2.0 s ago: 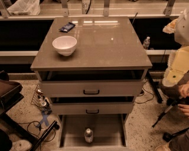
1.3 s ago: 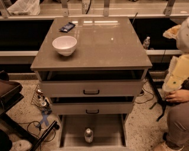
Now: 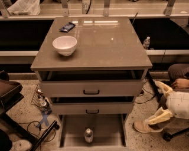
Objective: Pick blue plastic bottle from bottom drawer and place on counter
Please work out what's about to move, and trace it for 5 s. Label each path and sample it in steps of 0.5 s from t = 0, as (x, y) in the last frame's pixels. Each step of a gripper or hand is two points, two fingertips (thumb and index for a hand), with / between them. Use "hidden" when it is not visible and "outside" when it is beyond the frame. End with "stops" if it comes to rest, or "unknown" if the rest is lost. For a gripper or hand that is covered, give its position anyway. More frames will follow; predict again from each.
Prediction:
robot gripper: (155, 82)/(145, 122) (154, 85)/(144, 124) (151, 91)/(141, 129) (143, 103)/(133, 138) (131, 112)/(122, 145) (121, 116)/(113, 147) (116, 119)/(108, 149) (107, 119)/(100, 147) (99, 119)/(92, 146) (91, 122)/(86, 145) (83, 129)/(80, 140)
human hand on the left: (173, 83)/(171, 87) (173, 80)/(171, 83) (174, 78)/(172, 80) (176, 79)/(174, 81) (177, 79)/(175, 81) (180, 79)/(178, 81) (187, 80)/(185, 82) (187, 80)/(185, 82) (188, 78)/(186, 80) (183, 76)/(180, 79) (183, 91)/(179, 93)
human hand on the right: outside (185, 71)/(182, 74) (185, 71)/(182, 73) (187, 72)/(185, 74) (188, 73)/(186, 75) outside outside outside outside outside outside

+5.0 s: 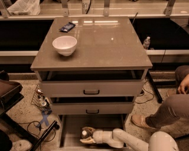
clear plastic bottle with white cap: (86, 135) (86, 135) (85, 135) (90, 134) (97, 129) (104, 125) (107, 123) (110, 115) (115, 100) (117, 77) (116, 54)
robot gripper: (83, 129)/(80, 140) (82, 129)/(81, 140) (82, 129)/(80, 139) (87, 125)/(84, 135) (94, 119)/(91, 130) (101, 114)/(97, 124) (104, 111)/(100, 121) (107, 102)/(102, 112) (113, 87)/(106, 96) (115, 62)/(107, 71) (115, 37)/(106, 46)
human hand on the left: (183, 91)/(179, 93) (181, 91)/(177, 93) (179, 89)/(174, 91) (182, 90)/(177, 93) (179, 88)/(175, 91) (183, 90)/(179, 94) (181, 90)/(177, 93) (182, 88)/(179, 91) (181, 86)/(177, 89) (178, 86)/(172, 88) outside

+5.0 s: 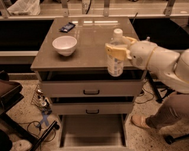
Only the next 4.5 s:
clear plastic bottle with white cap: (116, 54) (114, 42) (112, 39) (108, 23) (107, 22) (108, 26) (109, 30) stops
robot gripper: (115, 37)/(106, 46) (112, 27)/(104, 34) (111, 24)/(102, 31) (106, 8)/(98, 15) (105, 9)/(98, 14) (106, 13)/(99, 18) (107, 18)/(101, 22) (108, 18)/(102, 23) stops
human hand on the left: outside (179, 88)/(174, 90) (182, 88)/(178, 91) (181, 87)/(177, 89) (179, 93)/(175, 96) (177, 98)/(173, 101) (176, 98)/(171, 101) (176, 97)/(170, 100) stops

